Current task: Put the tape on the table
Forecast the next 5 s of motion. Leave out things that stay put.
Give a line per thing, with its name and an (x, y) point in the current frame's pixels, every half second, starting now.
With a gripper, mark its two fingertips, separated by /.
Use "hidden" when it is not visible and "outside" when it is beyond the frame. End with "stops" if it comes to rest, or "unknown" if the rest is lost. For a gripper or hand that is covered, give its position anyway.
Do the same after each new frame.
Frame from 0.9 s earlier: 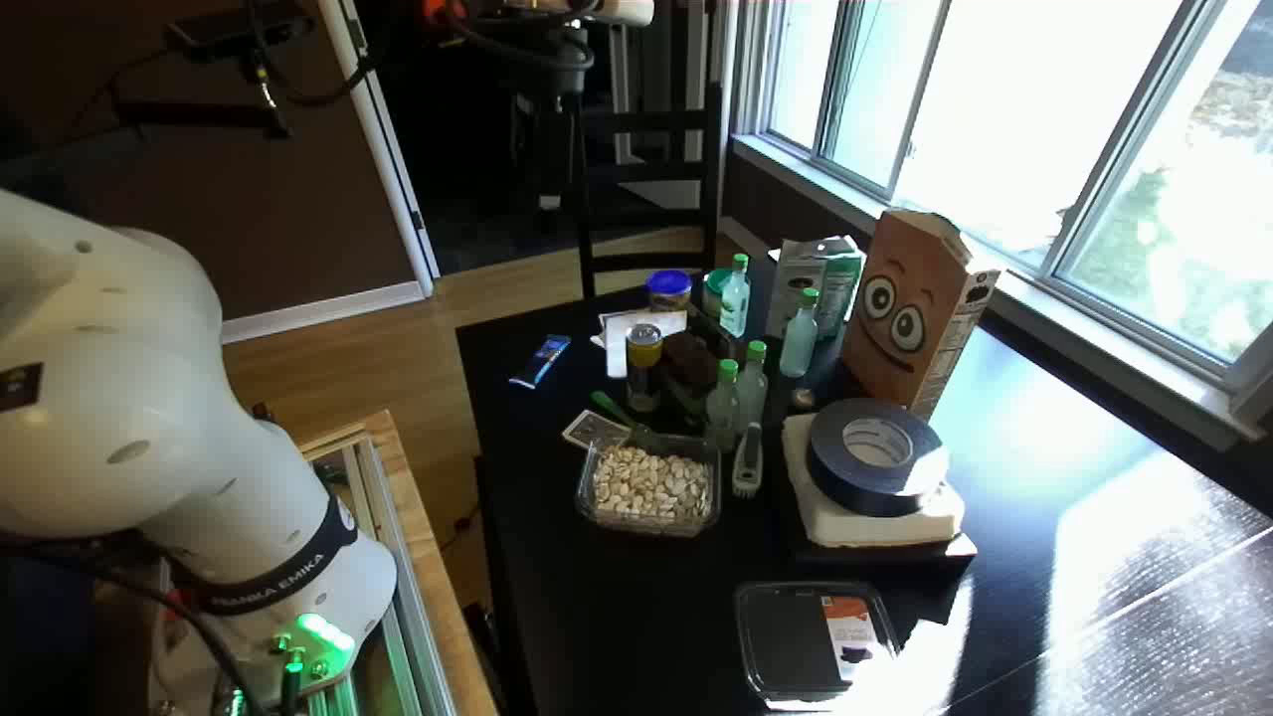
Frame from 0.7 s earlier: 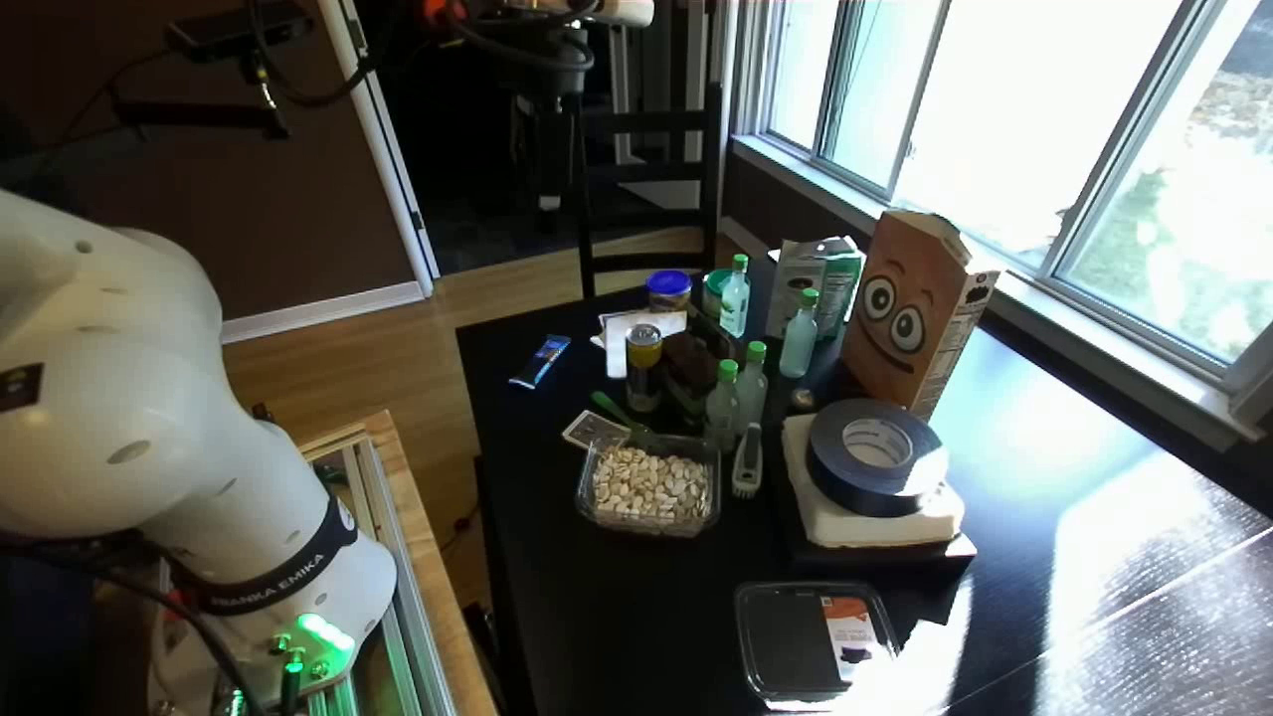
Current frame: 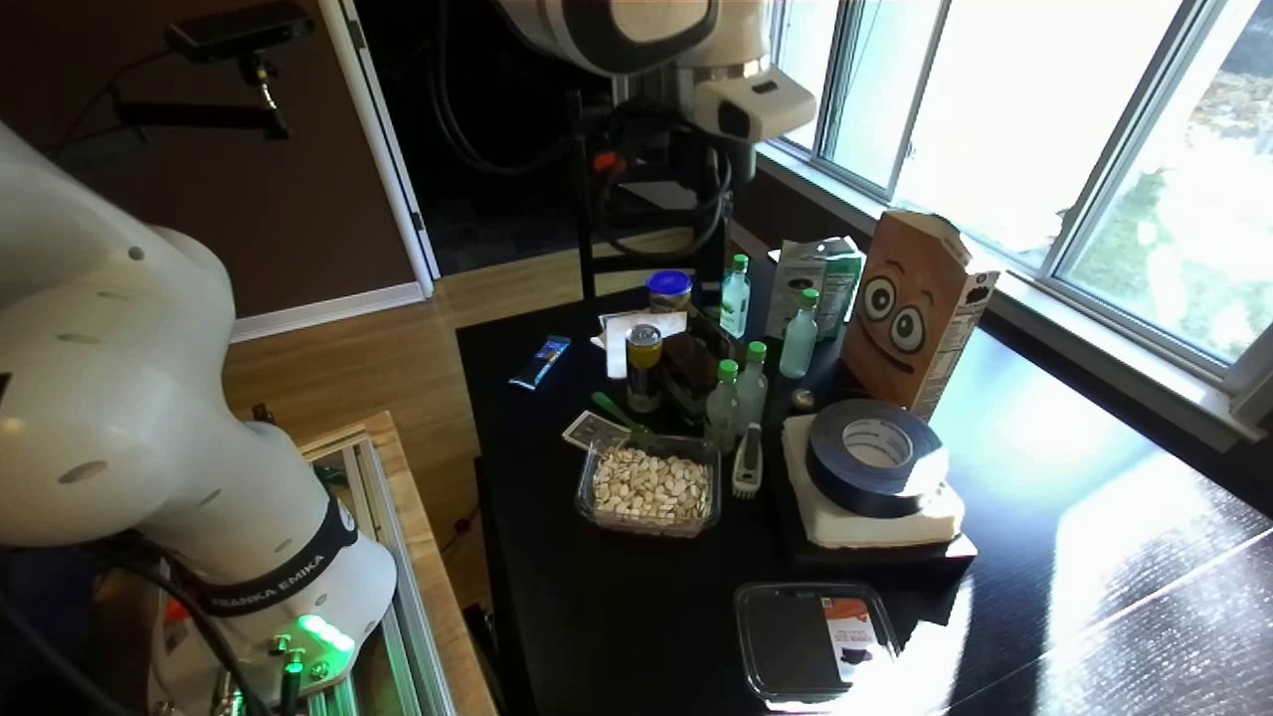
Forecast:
dark tape roll: (877, 455) (877, 455) (877, 455) (877, 455) (877, 455) (879, 455) (889, 451) (919, 426) (928, 438) (961, 465) (1004, 494)
white paper napkin: (871, 479) (871, 479) (871, 479) (871, 479) (871, 479) (873, 478) (879, 474) (916, 447) (928, 466) (955, 494) (991, 520)
gripper: (715, 303)/(719, 260) (828, 403)/(849, 356) (832, 415)/(857, 373) (824, 480)/(843, 433) (825, 481)/(845, 432) (846, 501)/(869, 454) (858, 499)/(870, 476) (897, 475)/(911, 450) (915, 493)/(933, 468) (890, 479)/(910, 456) (900, 493)/(925, 473)

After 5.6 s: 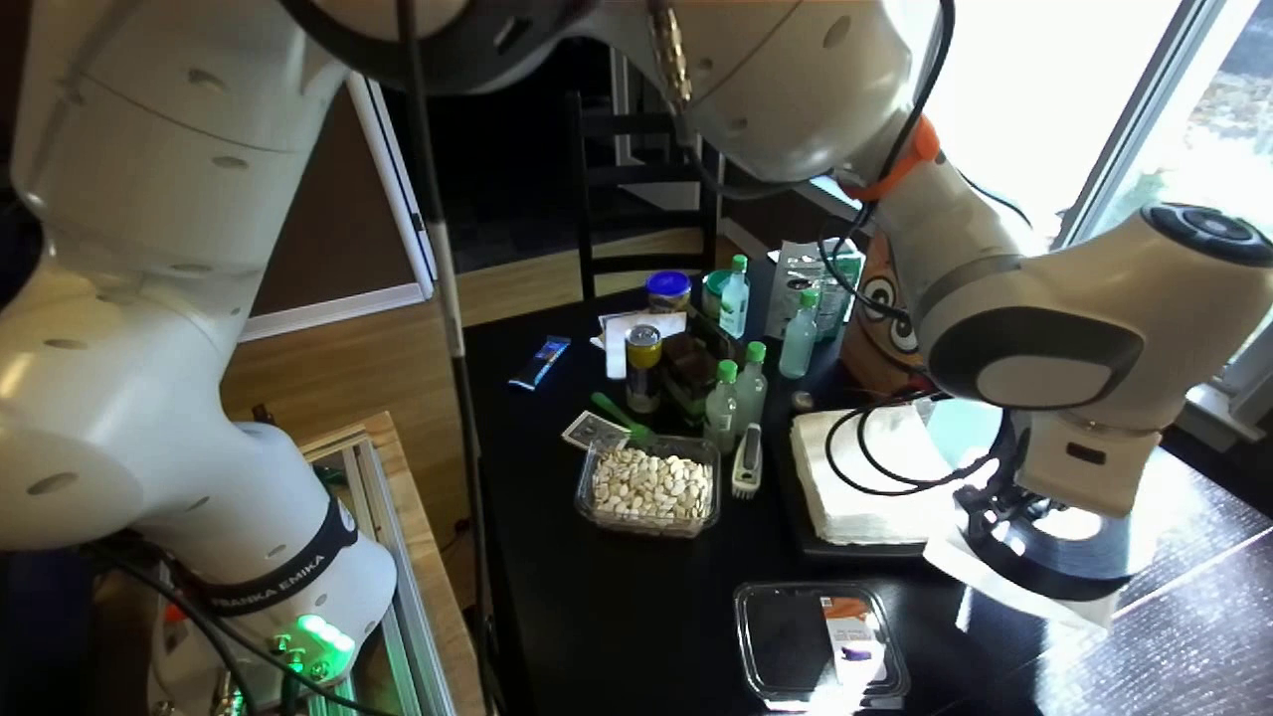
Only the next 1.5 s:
dark tape roll: (1056, 529) (1145, 638) (1155, 686) (1160, 686)
white paper napkin: (1034, 551) (1114, 649) (1126, 688) (1134, 684)
gripper: (974, 542)/(1010, 532) (1051, 628)/(1100, 631) (1040, 659)/(1093, 674) (1102, 609)/(1225, 639)

